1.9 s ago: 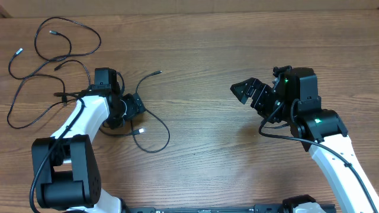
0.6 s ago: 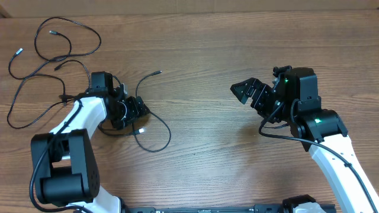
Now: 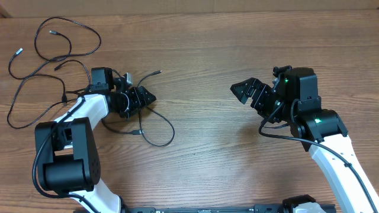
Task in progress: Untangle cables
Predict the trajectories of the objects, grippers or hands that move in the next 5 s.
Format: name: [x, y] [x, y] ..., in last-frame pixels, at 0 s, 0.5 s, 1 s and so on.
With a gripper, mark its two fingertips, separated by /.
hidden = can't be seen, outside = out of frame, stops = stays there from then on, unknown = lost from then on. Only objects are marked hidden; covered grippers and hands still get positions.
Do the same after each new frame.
short black USB cable: [147, 115] [150, 113] [150, 114] [150, 114] [147, 118] [125, 121] [98, 124] [89, 131] [86, 139] [83, 138] [81, 136]
robot's left gripper: [143, 106]/[154, 98] [144, 102]/[157, 95] [132, 101]/[144, 95] [135, 98]/[139, 96] [136, 99]/[136, 99] [115, 99]/[115, 99] [47, 102]/[47, 102] outside outside [34, 159]/[37, 151] [34, 135]/[42, 120]

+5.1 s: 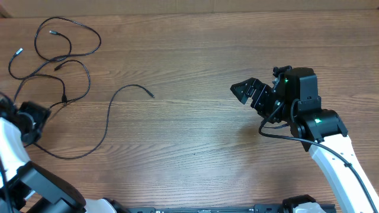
short black USB cable: [80, 135] [71, 140] [71, 139] [70, 138] [68, 134] [67, 131] [67, 131] [67, 132] [67, 134] stops
robot's left gripper: [42, 126]/[50, 111] [99, 113]/[121, 104] [108, 108]/[111, 108] [109, 110]/[109, 110] [87, 94]/[87, 94] [71, 97]/[71, 97] [89, 89]/[111, 76] [92, 107]/[105, 100] [100, 106]/[100, 106] [88, 98]/[88, 97] [77, 107]/[77, 107]

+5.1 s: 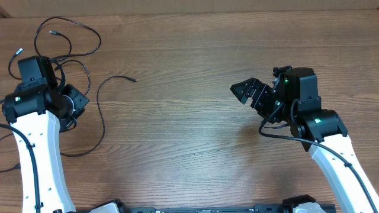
robot's left gripper: [77, 110]/[77, 110] [51, 143]/[66, 111] [60, 129]/[77, 101] [61, 133]/[78, 104] [61, 133]/[78, 105] [61, 133]/[78, 105] [61, 133]/[78, 105] [91, 88]/[103, 72] [116, 83]/[142, 72] [121, 85]/[138, 68] [119, 86]/[132, 71]
robot's right gripper: [233, 89]/[252, 103] [232, 88]/[250, 104] [250, 95]/[271, 113] [223, 110]/[246, 121] [260, 112]/[285, 129] stops

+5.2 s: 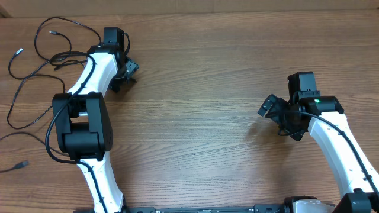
short black USB cable: [65, 135] [65, 135] [65, 136] [65, 137] [63, 138] [50, 143] [50, 144] stops
robot's left gripper: [117, 85]/[129, 70] [119, 83]/[131, 68] [121, 82]/[126, 77] [122, 88]/[122, 88] [95, 91]/[96, 91] [38, 122]/[38, 122] [15, 136]/[17, 132] [12, 157]/[30, 132] [34, 166]/[52, 140] [26, 154]/[49, 136] [29, 136]/[47, 125]

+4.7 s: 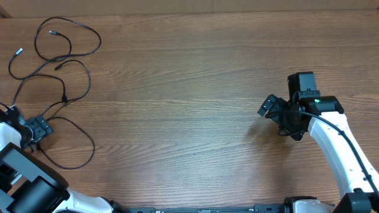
short black USB cable: [49, 146] [49, 146] [49, 146] [50, 144] [51, 143] [51, 143] [51, 143] [51, 145] [45, 148] [40, 149] [35, 151]
robot's left gripper: [24, 143]/[46, 128] [30, 136]/[48, 125] [34, 130]/[51, 121] [45, 125]/[45, 125] [34, 120]/[35, 120] [43, 137]/[52, 129] [46, 137]/[52, 132] [50, 142]/[50, 142] [25, 146]/[25, 146] [0, 170]/[0, 170] outside/[2, 158]

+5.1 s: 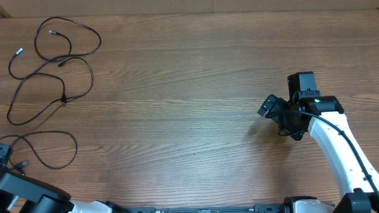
robot's left gripper: outside/[5, 157] [47, 105]/[63, 85] [119, 110]/[150, 110] [118, 143]/[150, 143] [119, 139]/[151, 140] [127, 127]/[157, 139] [127, 120]/[157, 134] [109, 115]/[144, 122] [103, 124]/[135, 124] [105, 124]/[137, 126] [106, 124]/[138, 126]

